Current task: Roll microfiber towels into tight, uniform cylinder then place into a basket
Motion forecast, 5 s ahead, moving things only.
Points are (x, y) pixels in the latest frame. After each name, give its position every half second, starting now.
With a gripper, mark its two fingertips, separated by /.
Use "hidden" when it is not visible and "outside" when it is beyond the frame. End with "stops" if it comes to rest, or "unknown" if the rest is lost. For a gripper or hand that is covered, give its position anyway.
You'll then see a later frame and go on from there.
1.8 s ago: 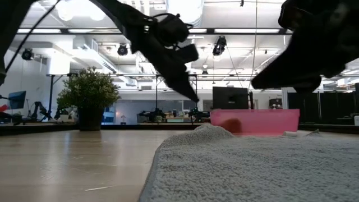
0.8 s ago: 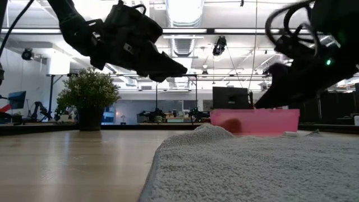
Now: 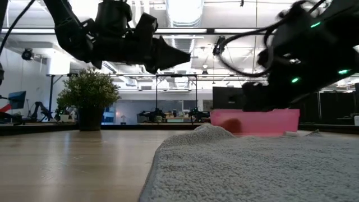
robot's left gripper: (189, 61)/(190, 59) (193, 81)/(194, 79) (196, 79)/(197, 77) (197, 72)/(199, 69) (196, 72)/(199, 69) (191, 66)/(190, 66) (171, 36)/(167, 34) (170, 40)/(161, 42) (157, 18)/(145, 18) outside outside
robot's right gripper: (242, 112)/(248, 111) (214, 112)/(219, 112) (206, 124)/(209, 123) (206, 108)/(209, 106) (205, 72)/(208, 72) (209, 56)/(210, 62) (236, 48)/(232, 53) (234, 47)/(230, 49) (337, 9)/(320, 19) outside outside

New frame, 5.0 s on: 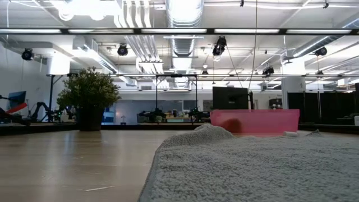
gray microfiber towel: (258, 166) (258, 166) (258, 166) (257, 166) (249, 167) (238, 150) (227, 129) (216, 108) (237, 118) stops
robot's right gripper: outside outside outside outside outside outside (270, 18)/(270, 18) (234, 55)/(234, 55) (232, 82)/(232, 82) (231, 79)/(231, 79) (229, 79)/(229, 79)

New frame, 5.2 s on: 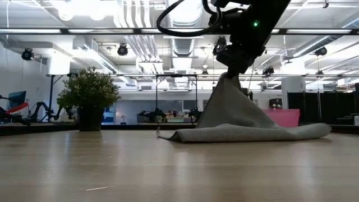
robot's right gripper: (228, 79)/(229, 79) (227, 79)/(227, 79) (225, 79)/(225, 79) (223, 78)/(223, 78) (222, 78)/(222, 78) (220, 78)/(220, 78) (218, 77)/(218, 77) (218, 77)/(218, 77) (216, 77)/(216, 77) stops

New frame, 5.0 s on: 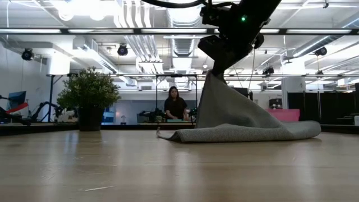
gray microfiber towel: (233, 118) (232, 118) (232, 118) (231, 118) (231, 118) (211, 116) (206, 111) (188, 91) (191, 90) (194, 90) (194, 89)
robot's left gripper: outside outside outside outside outside outside (130, 39)/(133, 43) (117, 86)/(117, 81) (125, 101)/(126, 100) (123, 92)/(124, 92) (125, 91)/(124, 89)
robot's right gripper: (214, 76)/(214, 76) (213, 75)/(213, 75) (211, 75)/(211, 75) (211, 75)/(211, 75) (210, 74)/(210, 74) (199, 69)/(199, 69) (198, 56)/(198, 56) (200, 15)/(200, 15) (204, 10)/(204, 10) (209, 12)/(209, 12) (210, 10)/(210, 10)

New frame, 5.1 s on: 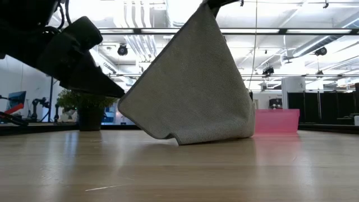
gray microfiber towel: (194, 89) (194, 89) (195, 91) (194, 88) (176, 76) (181, 84) (207, 96) (216, 99) (210, 99) (179, 125) (170, 131)
robot's left gripper: (124, 95)/(123, 93) (134, 102)/(136, 104) (135, 106)/(135, 106) (134, 71)/(134, 71) (115, 31)/(115, 31) (111, 30)/(111, 30) (113, 13)/(113, 13) (149, 42)/(151, 43) (174, 28)/(183, 28) (174, 41)/(185, 43) (139, 39)/(146, 51)
robot's right gripper: (210, 10)/(210, 10) (210, 10)/(210, 10) (211, 12)/(211, 12) (219, 20)/(219, 20) (228, 23)/(228, 23) (227, 36)/(227, 36) (217, 35)/(217, 35) (216, 35)/(216, 35) (202, 29)/(203, 29) (190, 20)/(194, 21) (215, 59)/(215, 60)

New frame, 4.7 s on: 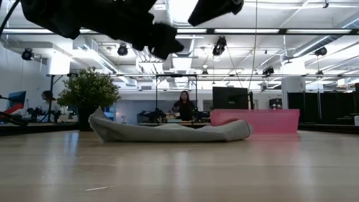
robot's left gripper: (173, 43)/(183, 48) (129, 44)/(135, 49) (104, 85)/(105, 80) (96, 110)/(98, 104) (99, 131)/(102, 127) (90, 118)/(93, 111) (74, 136)/(81, 128) (91, 119)/(99, 106) (103, 117)/(111, 103) (95, 139)/(103, 129) (106, 120)/(112, 110)
robot's right gripper: (190, 25)/(193, 26) (225, 81)/(225, 80) (250, 118)/(249, 115) (242, 117)/(246, 122) (241, 125)/(246, 130) (241, 131)/(245, 134) (246, 136)/(249, 138) (249, 138)/(251, 139) (251, 140)/(253, 140) stops

